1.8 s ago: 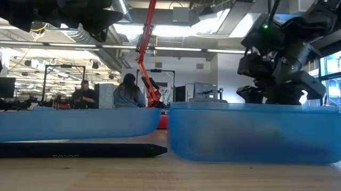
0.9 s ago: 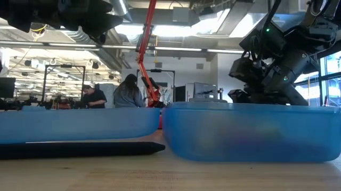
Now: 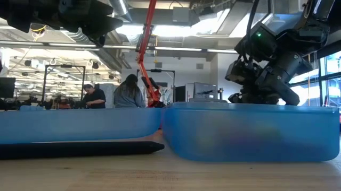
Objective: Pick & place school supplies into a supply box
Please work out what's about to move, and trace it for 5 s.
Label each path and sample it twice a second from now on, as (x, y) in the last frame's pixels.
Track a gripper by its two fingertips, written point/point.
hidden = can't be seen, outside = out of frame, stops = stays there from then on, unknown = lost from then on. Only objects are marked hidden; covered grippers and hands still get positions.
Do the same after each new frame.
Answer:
black pen: hidden hidden (224, 56) (221, 63) (237, 53) (228, 69) hidden hidden hidden hidden hidden
robot's left gripper: (123, 22)/(114, 11) (123, 22)/(114, 11) (123, 22)/(113, 11) (122, 23)/(114, 8) (122, 24)/(114, 8) (122, 23)/(114, 8) (122, 25)/(114, 10) (122, 25)/(114, 10) (124, 28)/(118, 14) (123, 38)/(119, 26) (122, 43)/(117, 32)
robot's right gripper: (236, 137)/(235, 136) (240, 122)/(239, 122) (243, 92)/(241, 93) (230, 73)/(228, 75) (260, 68)/(254, 68) (244, 89)/(238, 88) (229, 107)/(220, 103) (231, 95)/(218, 89) (244, 98)/(236, 96) (269, 111)/(261, 108) (275, 124)/(265, 121)

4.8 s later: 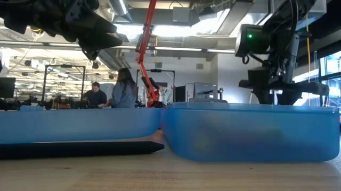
robot's left gripper: (122, 42)/(117, 30) (122, 43)/(117, 32) (121, 46)/(116, 35) (121, 45)/(116, 35) (121, 46)/(116, 36) (120, 49)/(115, 39) (120, 49)/(115, 39) (121, 50)/(116, 40) stops
robot's right gripper: (276, 121)/(266, 119) (277, 126)/(266, 123) (279, 131)/(272, 130) (236, 119)/(235, 119) (219, 122)/(219, 122) (217, 112)/(217, 112) (226, 96)/(225, 96) (223, 97)/(223, 97) (228, 102)/(226, 100) (243, 112)/(236, 111) (253, 118)/(245, 117)

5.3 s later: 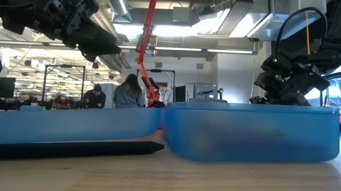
pale pink pencil: hidden hidden hidden hidden hidden hidden hidden hidden hidden (233, 64) (231, 32)
robot's right gripper: (255, 124)/(247, 122) (250, 131)/(243, 129) (248, 133)/(245, 132) (246, 132)/(245, 132) (247, 131)/(246, 131) (244, 129)/(244, 129) (244, 128)/(244, 128) (242, 122)/(242, 122) (242, 116)/(241, 116) (246, 62)/(243, 63) (237, 38)/(234, 38)

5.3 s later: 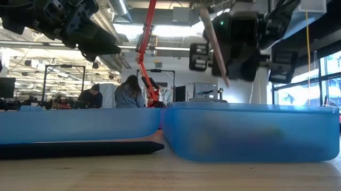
pale pink pencil: (216, 47) (216, 75) hidden hidden hidden hidden hidden hidden hidden hidden hidden
robot's left gripper: (121, 50)/(117, 42) (118, 57)/(114, 49) (106, 84)/(108, 81) (92, 97)/(98, 95) (77, 117)/(85, 116) (56, 127)/(67, 127) (54, 130)/(57, 131) (42, 130)/(43, 131) (33, 130)/(35, 131) (33, 133)/(38, 134) (42, 133)/(43, 134)
robot's right gripper: (226, 71)/(222, 71) (226, 93)/(222, 92) (227, 100)/(215, 98) (220, 107)/(208, 104) (221, 108)/(209, 105) (224, 110)/(212, 108) (225, 115)/(213, 112) stops

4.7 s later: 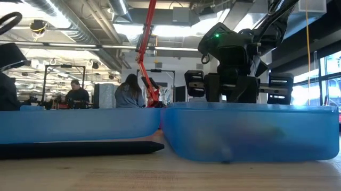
yellow pencil: hidden hidden hidden hidden (51, 82) (123, 30) (201, 7) (235, 36) (232, 77) (198, 100) (190, 106)
robot's left gripper: (35, 132)/(38, 134) (42, 133)/(43, 133) (41, 130)/(42, 130) (37, 123)/(38, 123) (55, 87)/(55, 87) (127, 33)/(128, 33) (186, 7)/(186, 6) (229, 31)/(230, 30) (227, 73)/(227, 73) (199, 99)/(199, 99) (187, 108)/(187, 107)
robot's right gripper: (223, 114)/(211, 113) (223, 114)/(211, 112) (220, 101)/(208, 100) (221, 91)/(210, 90) (251, 68)/(238, 70) (242, 76)/(233, 77) (281, 67)/(271, 70) (317, 56)/(303, 61) outside/(324, 56) outside/(323, 54) (340, 45)/(322, 52)

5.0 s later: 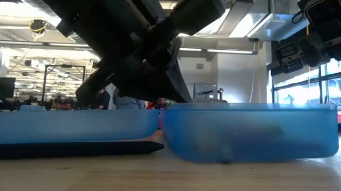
blue plastic supply box: (176, 132) (182, 132) (184, 134) (184, 134) (187, 134) (201, 134) (215, 135) (228, 135) (238, 135) (242, 135) (242, 135)
robot's left gripper: (187, 108)/(187, 107) (193, 111)/(201, 107) (199, 56)/(207, 50) (112, 26)/(119, 16) (14, 105)/(20, 102) outside (39, 124)/(42, 125) (108, 121)/(111, 121) (46, 114)/(46, 113) (42, 116)/(39, 106) (13, 144)/outside
robot's right gripper: (340, 45)/(322, 52) (340, 45)/(322, 52) (340, 45)/(322, 51) outside/(326, 28) outside/(326, 79) (340, 73)/(322, 78) (340, 73)/(322, 79) outside/(324, 82) outside/(324, 84) (340, 74)/(321, 79) (340, 74)/(321, 79)

